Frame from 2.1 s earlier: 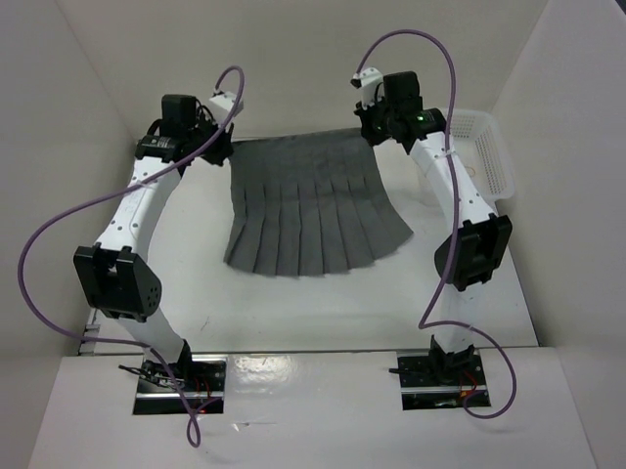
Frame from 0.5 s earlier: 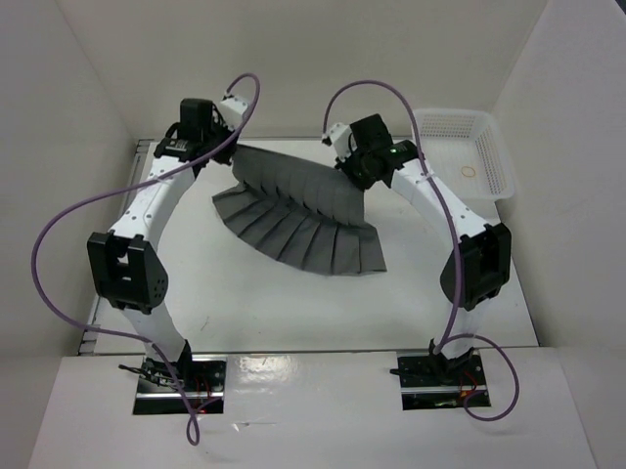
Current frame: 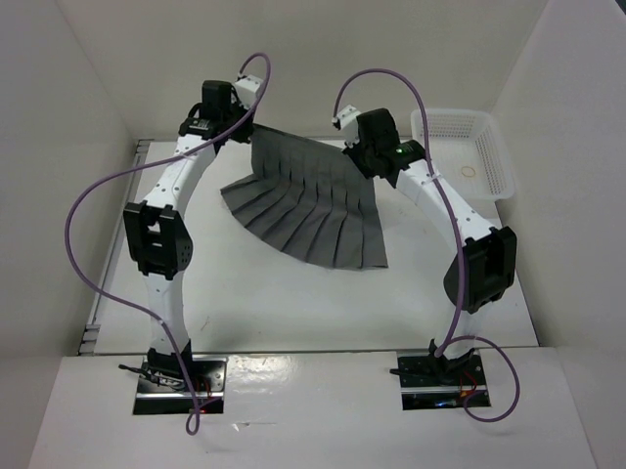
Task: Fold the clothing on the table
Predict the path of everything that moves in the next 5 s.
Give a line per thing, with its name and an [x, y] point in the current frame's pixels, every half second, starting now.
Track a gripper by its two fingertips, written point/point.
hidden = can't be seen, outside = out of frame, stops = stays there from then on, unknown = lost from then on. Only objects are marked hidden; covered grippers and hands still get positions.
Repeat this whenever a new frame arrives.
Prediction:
grey pleated skirt: [309, 202] [304, 232] [299, 237] [298, 237] [298, 237] [298, 238] [299, 239] [301, 244] [302, 249] stops
robot's left gripper: [249, 129]/[250, 130] [234, 181]/[237, 182] [193, 176]/[219, 184] [152, 190]/[186, 189] [139, 228]/[174, 224] [133, 229]/[168, 224] [134, 229]/[169, 224] [138, 229]/[172, 224] [148, 227]/[181, 224] [187, 231]/[213, 231] [221, 226]/[236, 228]
robot's right gripper: [368, 163]/[368, 163] [333, 222]/[333, 222] [310, 284]/[311, 270] [285, 254]/[302, 234] [279, 237]/[307, 227] [284, 230]/[313, 225] [286, 237]/[310, 220] [314, 271]/[318, 245] [302, 264]/[305, 239] [278, 234]/[282, 207] [349, 214]/[364, 188]

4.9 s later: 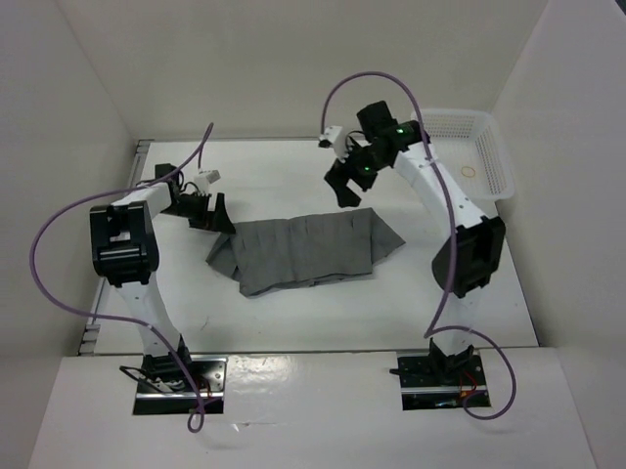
grey pleated skirt: [302, 251] [302, 251] [304, 252] [300, 251] [289, 245] [286, 242] stops
robot's left gripper: [218, 228]/[234, 230] [230, 223]/[240, 227] [237, 236]/[237, 236] [231, 234]/[231, 234] [217, 232]/[217, 232] stops
robot's right gripper: [338, 206]/[351, 181] [370, 214]/[389, 189] [370, 211]/[389, 187] [383, 211]/[405, 201] [369, 216]/[388, 207] [365, 224]/[382, 217] [358, 220]/[374, 214] [348, 226]/[362, 222] [343, 229]/[356, 225] [345, 233]/[351, 231] [352, 226]/[352, 226]

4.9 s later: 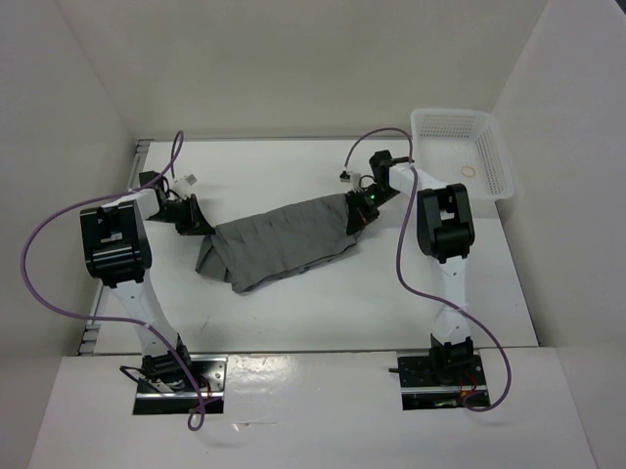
grey pleated skirt: [283, 242] [298, 226] [293, 227] [286, 232] [277, 243] [274, 244] stops
robot's left gripper: [214, 232]/[214, 232] [233, 226]/[233, 226] [240, 223]/[240, 223] [240, 223]/[240, 223] [241, 222]/[241, 222] [241, 223]/[241, 223] [241, 223]/[241, 223] [175, 209]/[196, 204] [125, 218]/[159, 212] [127, 228]/[161, 222] [123, 228]/[160, 223]
robot's right gripper: [348, 233]/[348, 233] [366, 201]/[366, 201] [328, 194]/[328, 194] [291, 213]/[291, 213] [265, 242]/[265, 242] [251, 239]/[254, 235] [237, 247]/[240, 234] [312, 195]/[325, 179] [437, 216]/[472, 213] [477, 225]/[512, 234] [468, 221]/[506, 223]

